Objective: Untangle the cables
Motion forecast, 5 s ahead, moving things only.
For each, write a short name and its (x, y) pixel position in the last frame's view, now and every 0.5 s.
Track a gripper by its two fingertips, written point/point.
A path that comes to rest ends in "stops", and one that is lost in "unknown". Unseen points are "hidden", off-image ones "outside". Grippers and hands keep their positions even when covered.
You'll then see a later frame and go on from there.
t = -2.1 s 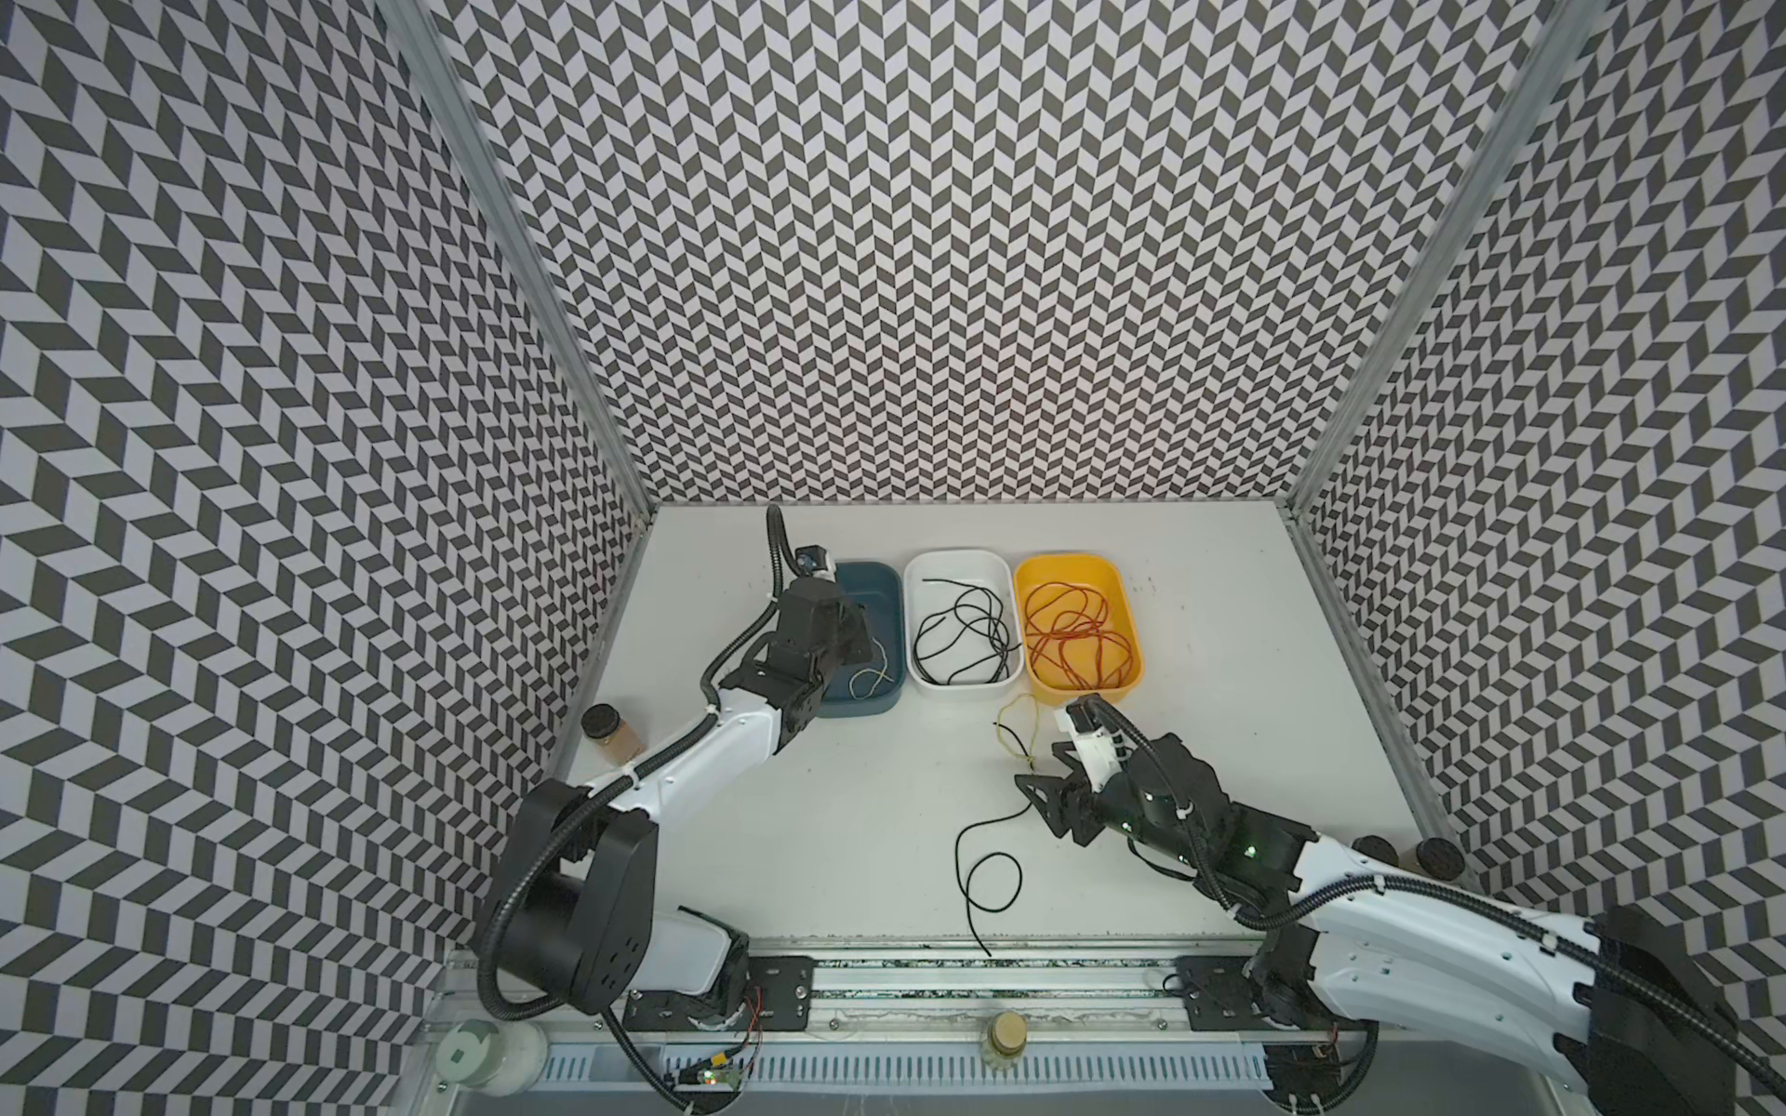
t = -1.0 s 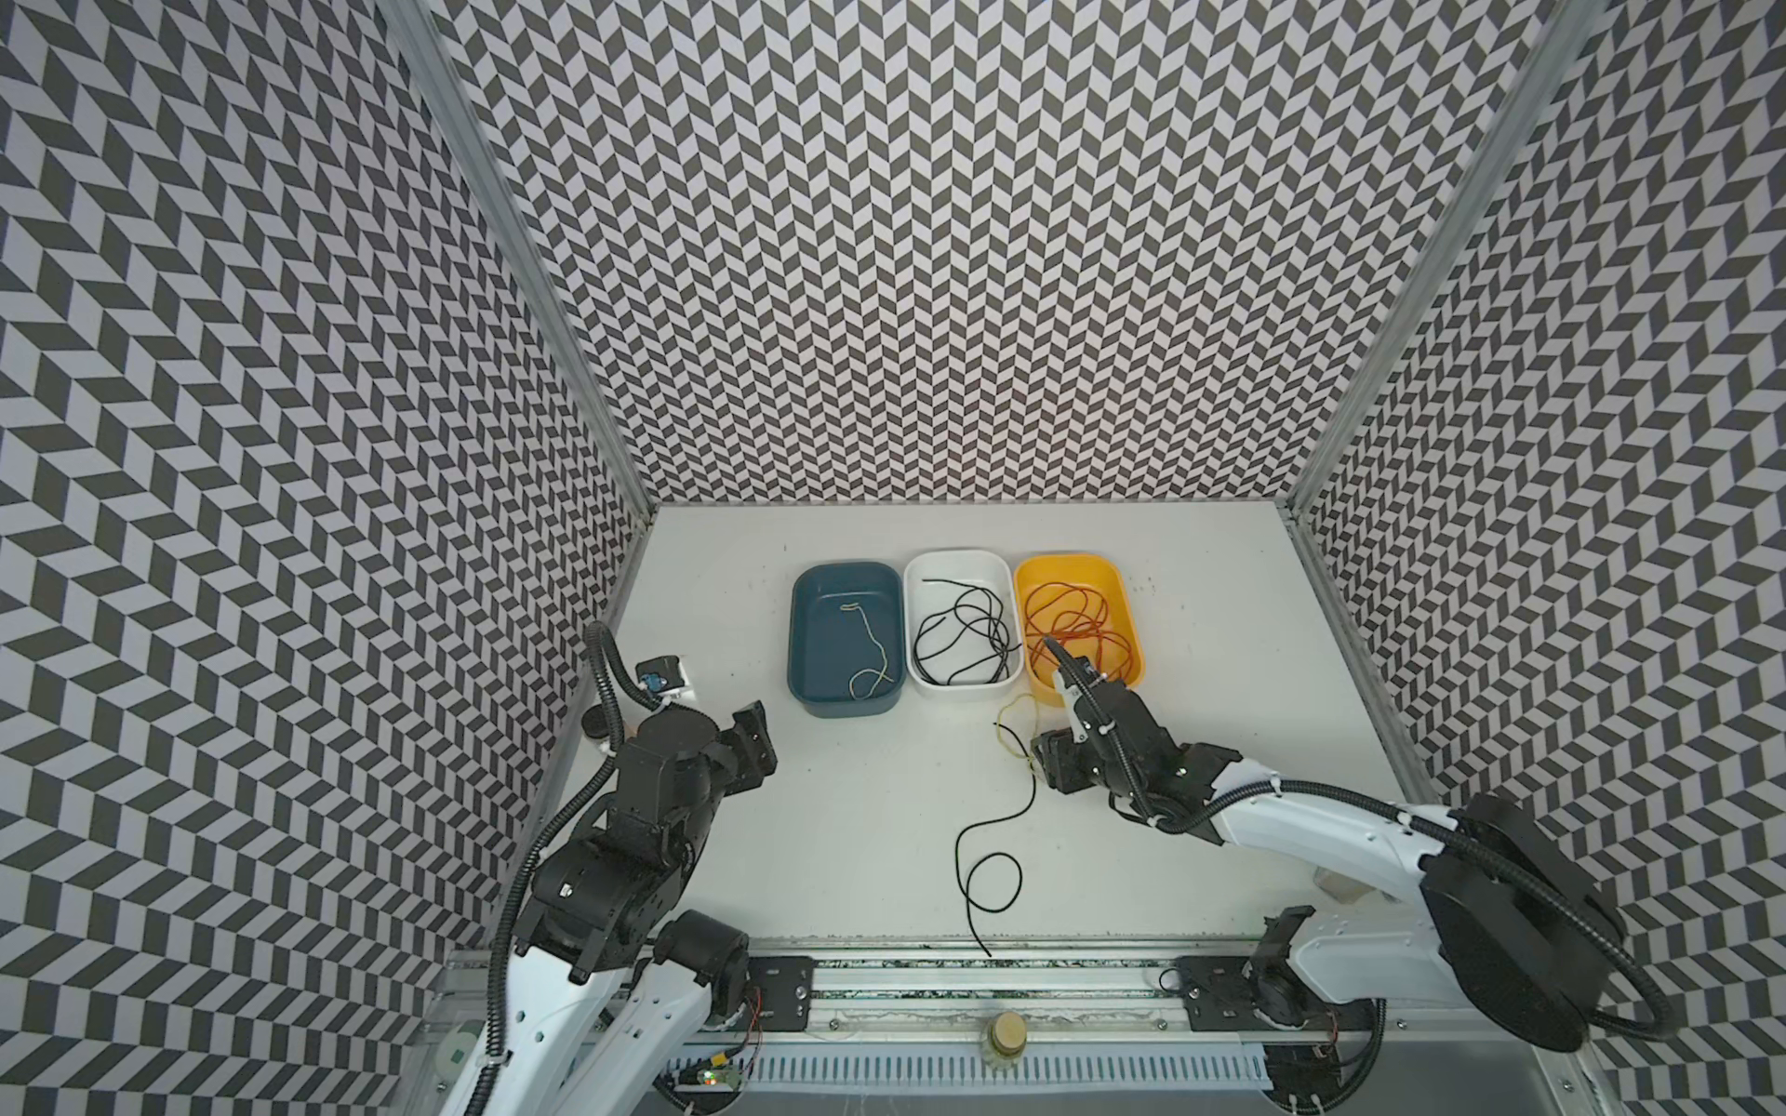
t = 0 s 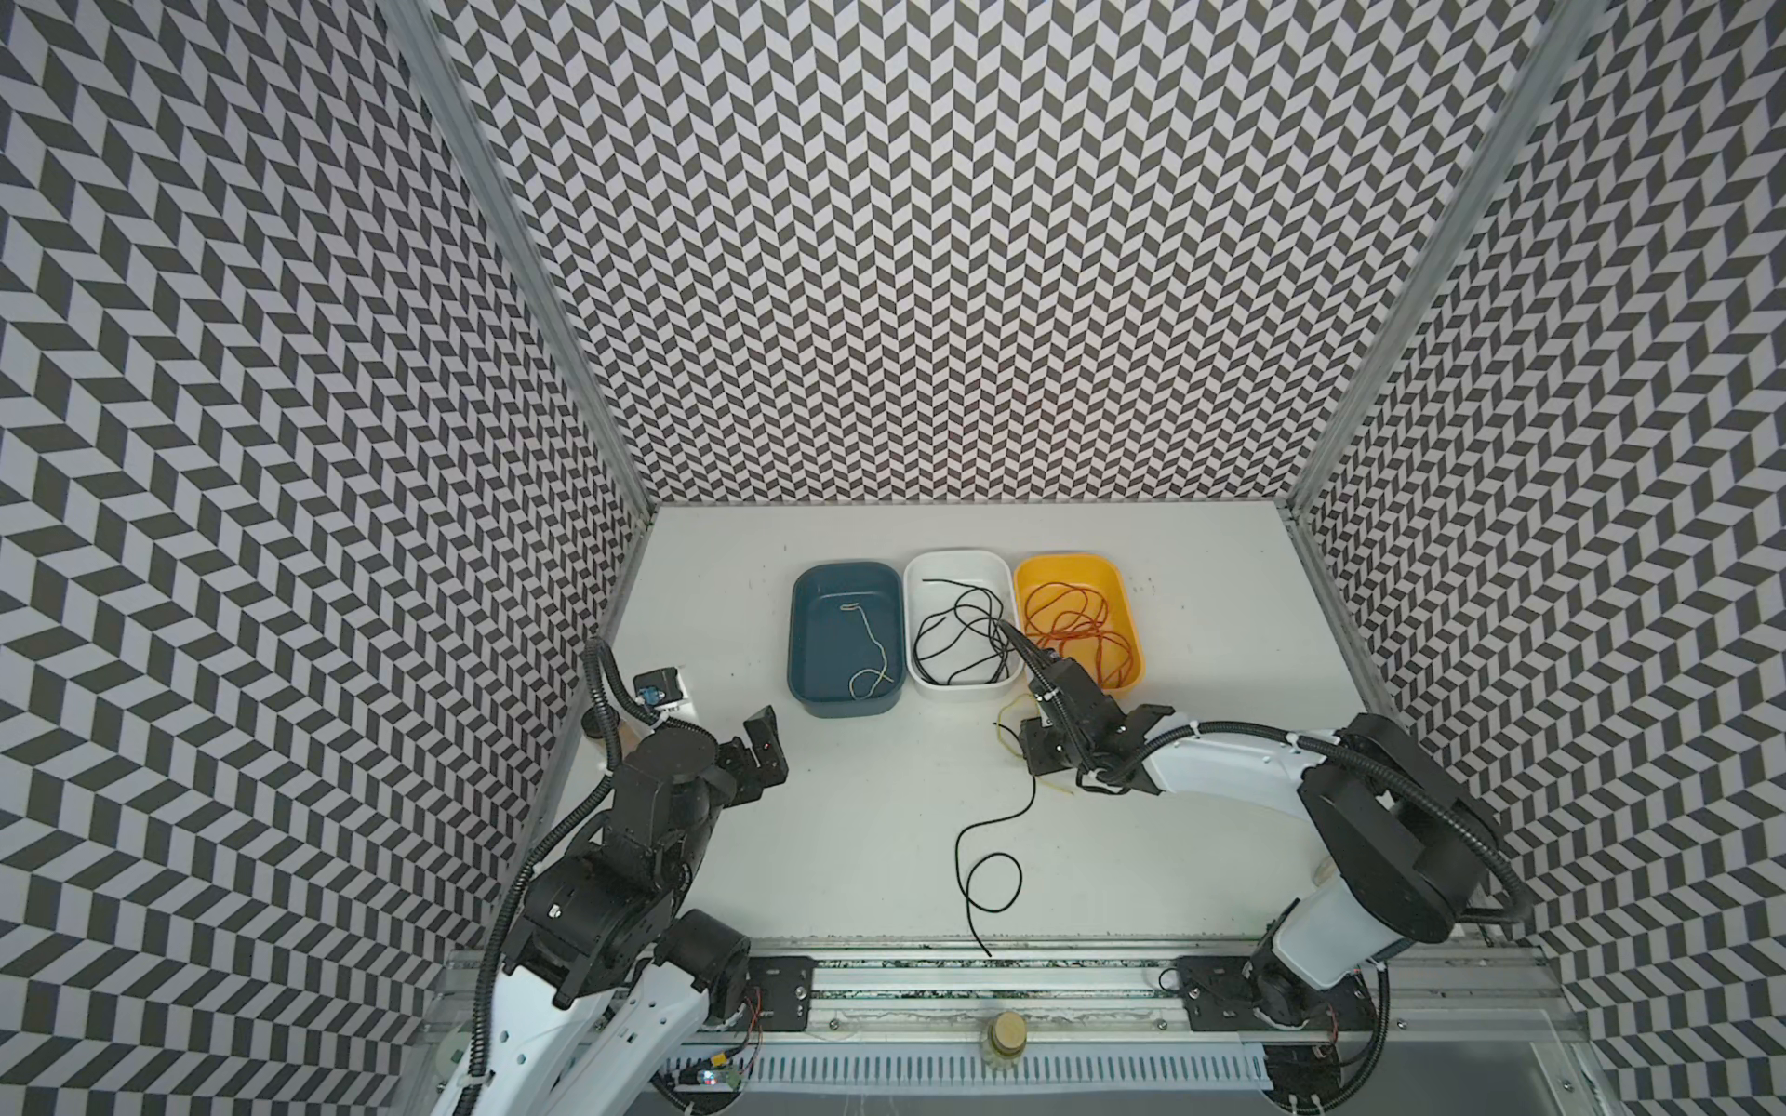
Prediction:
thin yellow cable: (1027, 742) (1025, 739) (1029, 728) (1028, 709) (980, 686) (887, 668) (851, 653) stops
robot's right gripper: (1021, 735)/(1043, 731) (1023, 726)/(1038, 724) (1030, 720)/(1030, 720) (1043, 697)/(1043, 697) (957, 652)/(957, 652) (865, 647)/(865, 647) (837, 631)/(837, 631) (833, 615)/(833, 615) (834, 621)/(838, 618) (845, 623)/(865, 613) (956, 681)/(987, 664)

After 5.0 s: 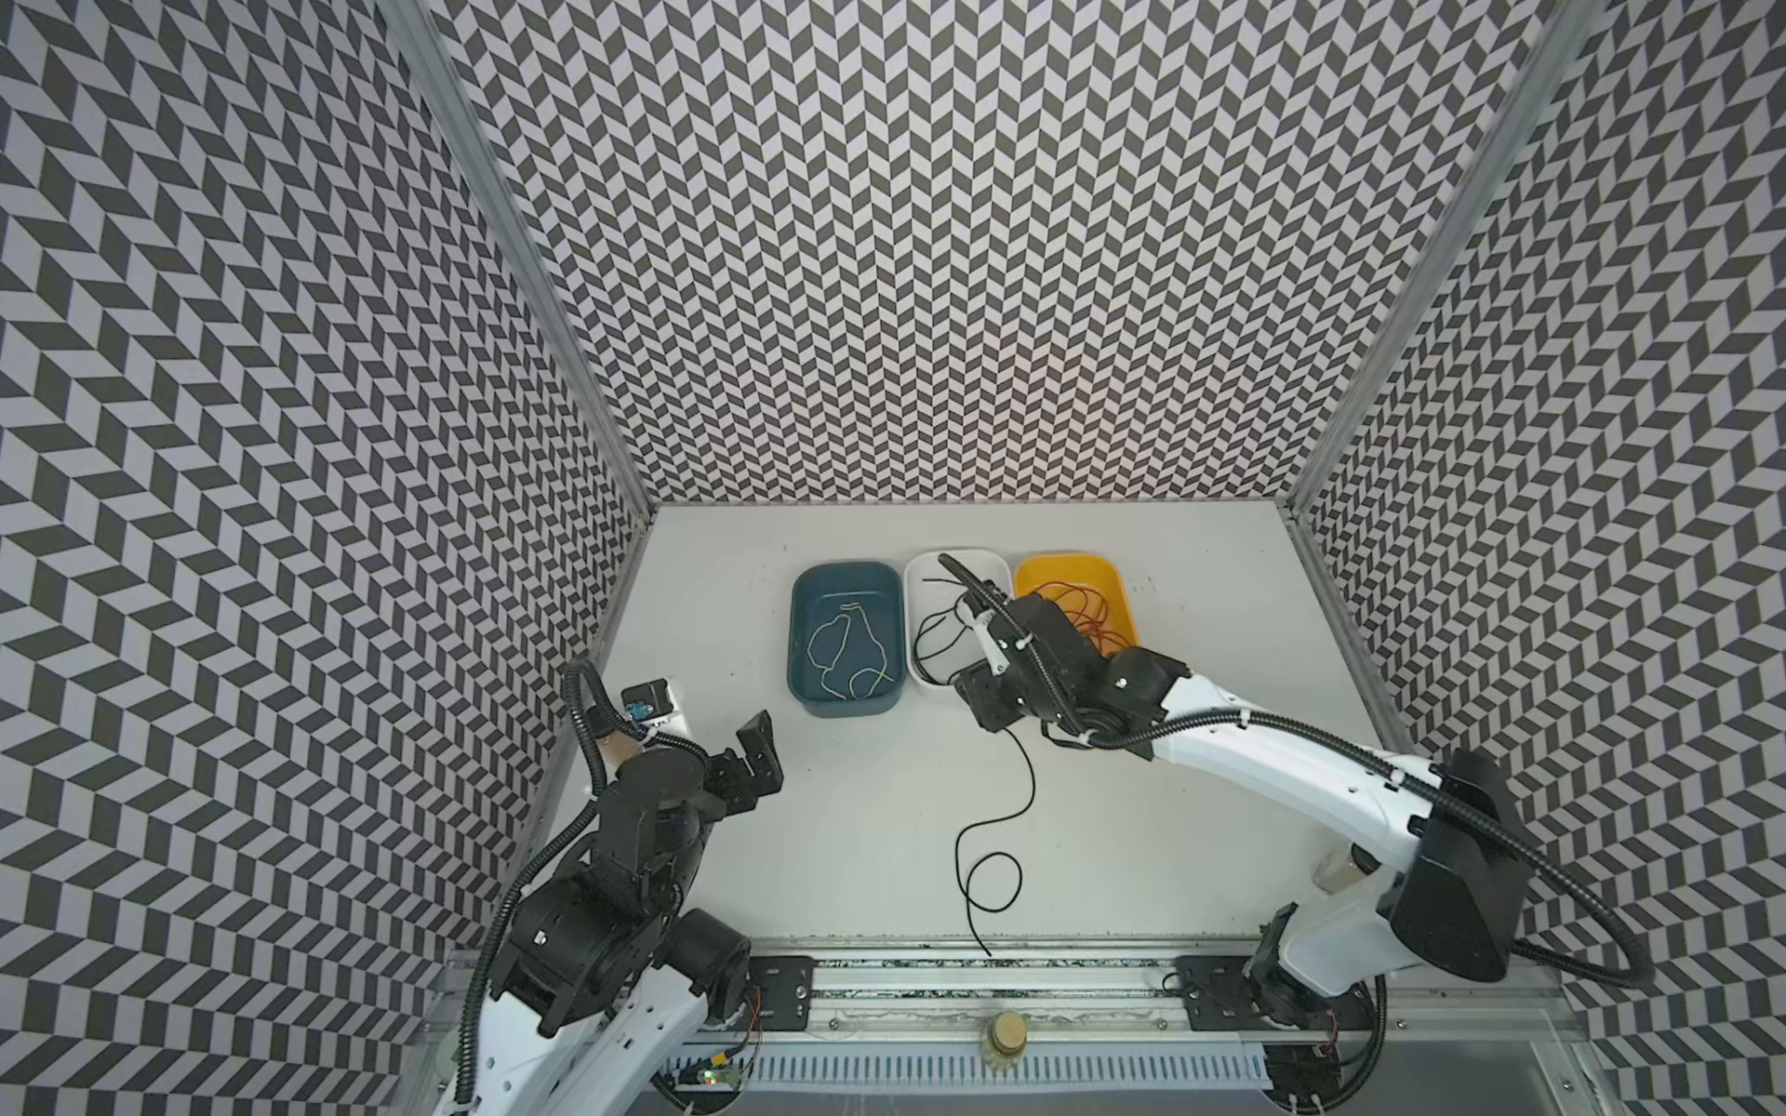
black cable: (994, 845) (994, 845) (994, 845) (994, 845) (990, 839) (984, 830) (971, 813) (980, 807) (986, 771) (990, 719) (988, 610)
robot's right gripper: (956, 680)/(986, 664) (988, 828)/(1016, 808) (974, 899)/(1001, 874) (961, 888)/(990, 866) (951, 878)/(978, 862) (939, 867)/(957, 856) (929, 851)/(938, 846) (943, 854)/(944, 854) (963, 832)/(963, 832) (988, 716)/(988, 716) (993, 583)/(994, 583)

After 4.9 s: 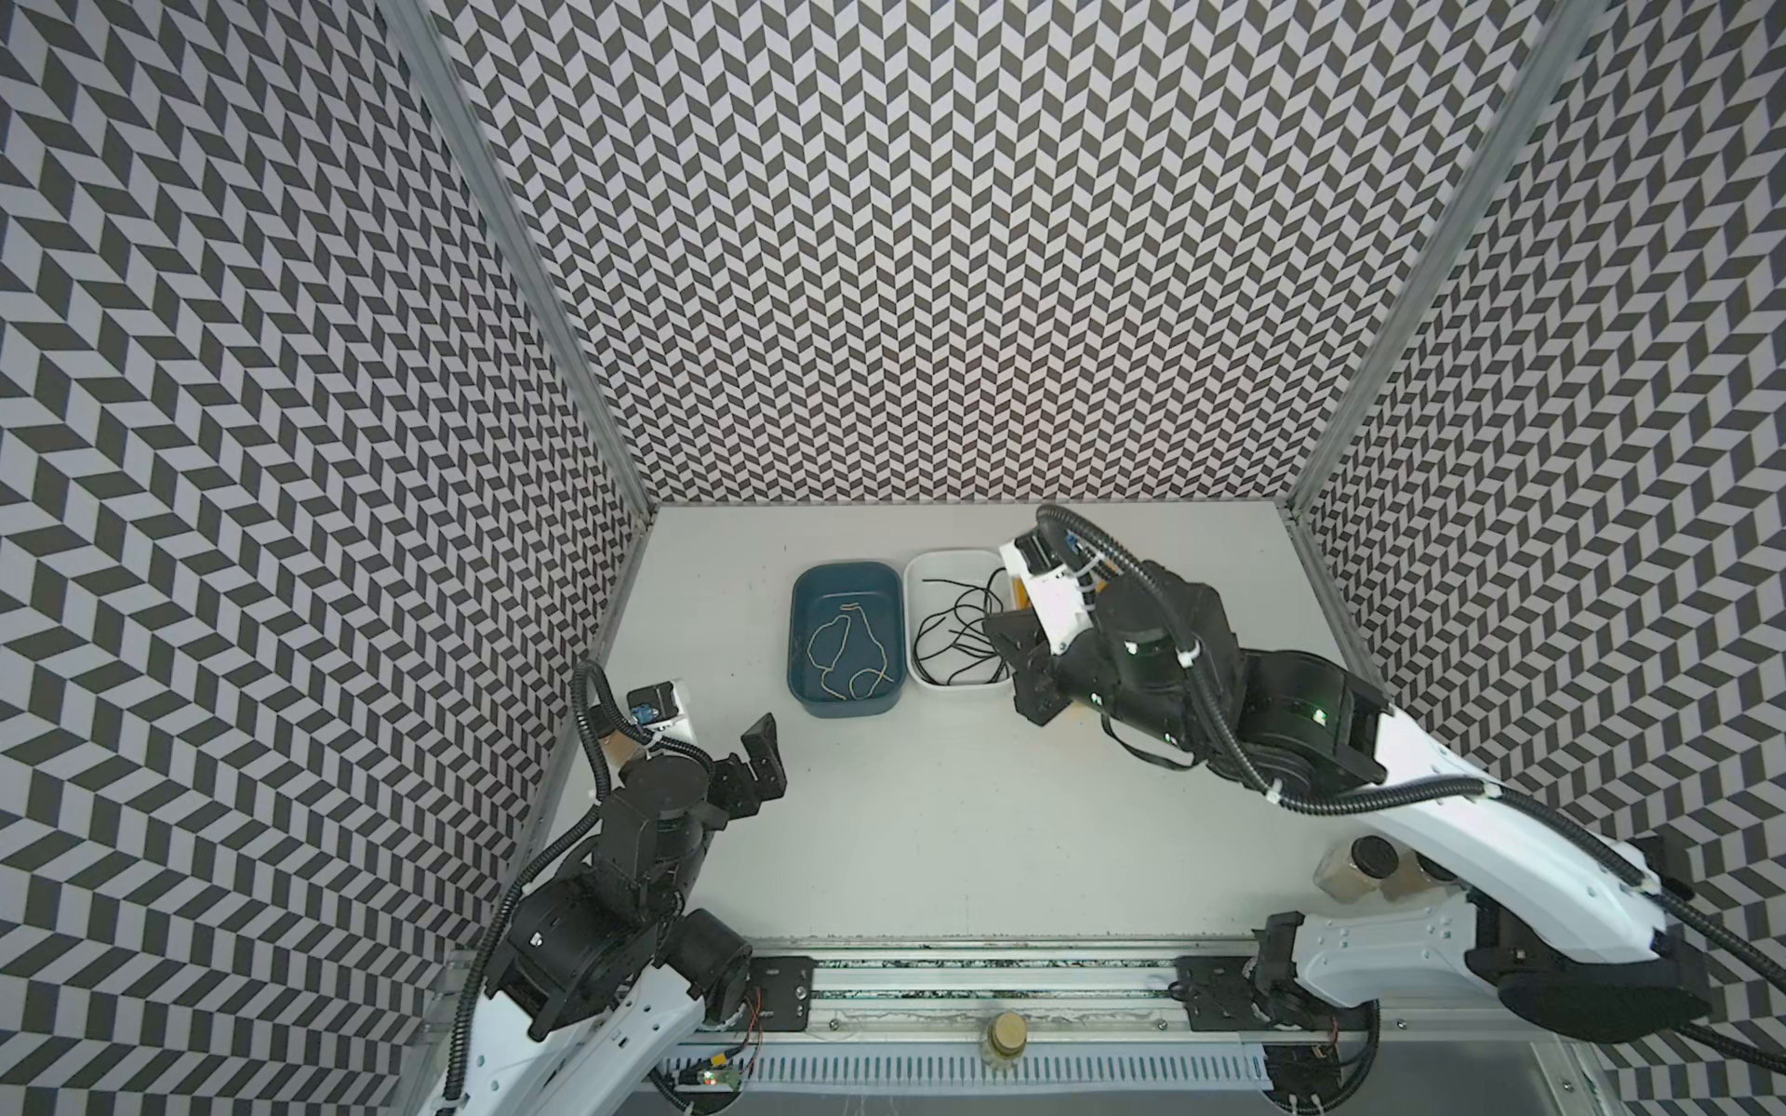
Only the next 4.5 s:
black cable: (985, 628) (988, 587) (971, 639) stops
robot's left gripper: (689, 737)/(772, 719) (690, 737)/(773, 720) (690, 737)/(773, 720) (691, 737)/(774, 720) (693, 735)/(776, 714) (675, 699)/(756, 672) (665, 699)/(739, 673) (697, 668)/(765, 652) (699, 662)/(765, 647) (709, 657)/(776, 646)
robot's right gripper: (992, 616)/(992, 616) (966, 560)/(966, 560) (954, 601)/(960, 599) (966, 594)/(994, 587) (1102, 632)/(1180, 619) (1207, 678)/(1294, 688) (1194, 673)/(1270, 680) (1182, 657)/(1254, 664) (1170, 655)/(1239, 658) (1170, 652)/(1239, 655)

